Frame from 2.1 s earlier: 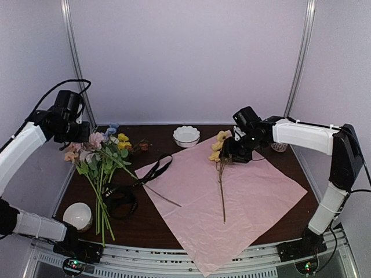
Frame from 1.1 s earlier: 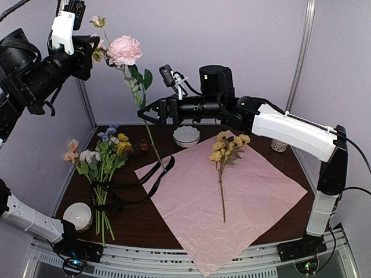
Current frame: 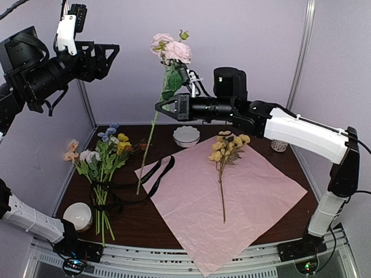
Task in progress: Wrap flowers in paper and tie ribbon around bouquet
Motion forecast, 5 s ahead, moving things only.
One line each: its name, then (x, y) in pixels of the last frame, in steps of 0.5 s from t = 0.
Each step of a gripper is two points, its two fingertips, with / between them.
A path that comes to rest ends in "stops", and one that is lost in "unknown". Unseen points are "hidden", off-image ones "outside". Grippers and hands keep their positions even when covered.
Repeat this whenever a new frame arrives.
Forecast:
pink rose stem: (164, 96) (224, 160) (235, 167) (240, 171) stops
bright yellow poppy stem: (114, 174) (114, 174) (114, 174) (114, 174) (114, 174) (114, 174) (115, 174) (104, 134) (93, 94) (93, 86) (108, 93)
rust orange rose stem: (123, 163) (123, 163) (123, 163) (123, 163) (123, 163) (123, 163) (125, 163) (113, 126) (92, 103) (86, 99) (98, 108)
black ribbon: (129, 186) (129, 186) (129, 186) (129, 186) (129, 186) (129, 186) (129, 186) (131, 182) (135, 182) stops
robot's left gripper: (94, 45)/(119, 48) (96, 142)/(113, 144) (97, 167)/(105, 166) (101, 173)/(105, 172) (101, 170)/(106, 170) (108, 164)/(114, 164) (112, 176)/(118, 177) (111, 160)/(111, 160) (85, 98)/(85, 98) (95, 83)/(95, 83) (115, 97)/(115, 97)
robot's right gripper: (158, 106)/(158, 107) (223, 162)/(224, 163) (233, 171)/(240, 173) (235, 164)/(243, 166) (234, 165)/(242, 166) (234, 165)/(241, 166) (234, 165)/(241, 166) (234, 165)/(241, 166) (234, 165)/(241, 166) (215, 160)/(223, 160) (130, 125)/(142, 122)

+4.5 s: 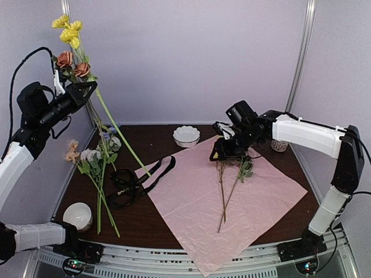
bright yellow poppy stem: (94, 87) (109, 93) (118, 109) (156, 119) (219, 136) (225, 168) stops
rust orange rose stem: (87, 98) (99, 109) (107, 116) (118, 135) (140, 144) (140, 144) (140, 143) (135, 139) (128, 107) (147, 71) (191, 67)
robot's left gripper: (97, 84)/(97, 84) (116, 97)/(116, 97) (118, 98)/(118, 98) (98, 134)/(114, 129) (106, 158)/(118, 156) (118, 161)/(129, 160) (123, 156)/(136, 157) (128, 160)/(128, 160) (106, 115)/(106, 115) (145, 96)/(145, 96) (178, 100)/(178, 100)
robot's right gripper: (211, 159)/(218, 159) (126, 125)/(138, 122) (120, 129)/(121, 129) (152, 130)/(153, 130) (218, 153)/(219, 153) (223, 170)/(234, 174) (232, 154)/(243, 158) (235, 154)/(247, 157) (238, 137)/(251, 140) (194, 107)/(203, 108) (176, 86)/(182, 88)

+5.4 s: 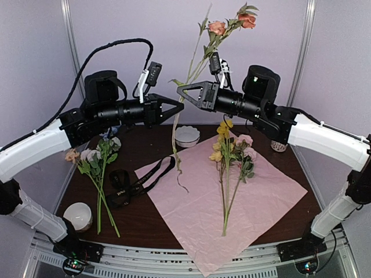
rust orange rose stem: (202, 72) (217, 124) (228, 158) (231, 171) stops
pale blush rose stem: (94, 177) (94, 177) (94, 177) (94, 177) (94, 177) (94, 177) (95, 177) (92, 169) (115, 133) (161, 81) (180, 81)
robot's left gripper: (183, 106)/(184, 107) (126, 125)/(143, 124) (100, 166)/(108, 165) (98, 186)/(104, 183) (97, 192)/(102, 190) (102, 191)/(106, 189) (103, 191)/(106, 190) (103, 191)/(103, 191) (91, 157)/(92, 157) (160, 121)/(161, 121) (181, 126)/(181, 126)
robot's right gripper: (179, 89)/(180, 89) (223, 132)/(223, 132) (228, 166)/(235, 167) (231, 160)/(238, 162) (230, 161)/(237, 162) (230, 163)/(237, 164) (230, 164)/(237, 165) (231, 165)/(239, 166) (230, 156)/(239, 157) (175, 109)/(179, 111) (169, 109)/(173, 110)

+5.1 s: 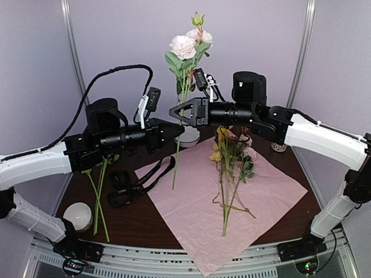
pale blush rose stem: (185, 81) (208, 118) (232, 156) (230, 163) stops
peach poppy stem: (89, 181) (89, 181) (89, 181) (89, 181) (92, 178) (88, 174) (120, 135) (163, 87) (194, 102) (221, 125) (220, 149)
robot's left gripper: (183, 128)/(183, 128) (168, 127)/(180, 131) (98, 175)/(114, 169) (86, 186)/(94, 183) (89, 186)/(94, 184) (89, 183)/(89, 183) (86, 133)/(87, 132) (165, 101)/(166, 101) (174, 98)/(176, 98) (116, 137)/(133, 133) (102, 180)/(110, 178)
robot's right gripper: (171, 111)/(174, 112) (202, 114)/(203, 115) (229, 169)/(230, 170) (233, 165)/(239, 166) (232, 164)/(239, 164) (233, 160)/(240, 161) (224, 148)/(232, 149) (164, 124)/(171, 120) (170, 126)/(170, 126) (222, 159)/(222, 159) (227, 176)/(235, 177)

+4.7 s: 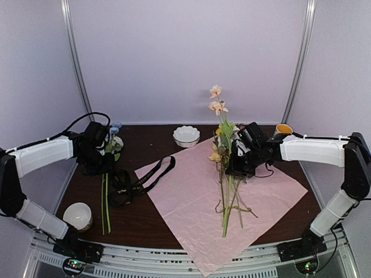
rust orange rose stem: (233, 173) (234, 170) (236, 166) (236, 164) stops
pale blush rose stem: (230, 163) (227, 164) (225, 164) (220, 167) (215, 171) stops
peach poppy stem: (223, 145) (217, 152) (211, 159) (203, 164) (194, 167) stops
blue poppy stem: (108, 168) (108, 168) (108, 168) (108, 148) (114, 119) (169, 84) (195, 90) (221, 125) (229, 156) (229, 159) (229, 159)
robot's left gripper: (103, 172)/(116, 169) (104, 181)/(109, 181) (108, 181)/(110, 180) (104, 172)/(105, 172) (111, 136)/(112, 135) (175, 108)/(176, 108) (185, 105)/(186, 105) (141, 134)/(158, 133) (128, 157)/(146, 159) (142, 174)/(153, 179) (163, 179)/(166, 183)
robot's right gripper: (227, 172)/(228, 173) (229, 176)/(237, 178) (230, 168)/(240, 171) (231, 164)/(241, 166) (228, 158)/(237, 160) (181, 129)/(190, 127) (178, 133)/(178, 133) (223, 172)/(224, 173) (230, 181)/(241, 185) (244, 172)/(257, 175) (245, 180)/(258, 181)

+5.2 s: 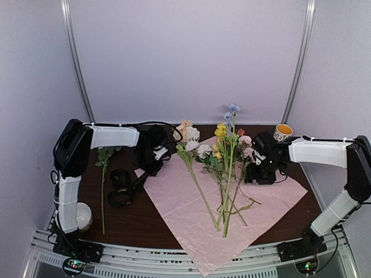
pink rose stem: (241, 171) (241, 171) (240, 171) (237, 171) (233, 171) stops
rust orange rose stem: (237, 163) (237, 163) (237, 163) (237, 164) (237, 166) (236, 166) (234, 167) (232, 169) stops
black ribbon: (132, 185) (123, 184) stops
robot's left gripper: (151, 172)/(155, 175) (125, 166)/(131, 168) (162, 162)/(169, 165) (183, 163)/(190, 167) (204, 163)/(211, 169) (194, 159)/(201, 165) (141, 156)/(149, 160) (130, 158)/(139, 162) (107, 172)/(118, 173) (98, 181)/(109, 181) (100, 185)/(107, 184)
robot's right gripper: (246, 181)/(259, 182) (253, 185)/(264, 186) (250, 176)/(256, 177) (245, 177)/(251, 178) (236, 175)/(242, 175) (242, 171)/(248, 171) (240, 186)/(247, 186) (232, 191)/(238, 191) (242, 175)/(249, 176) (244, 178)/(251, 177) (245, 178)/(252, 178)

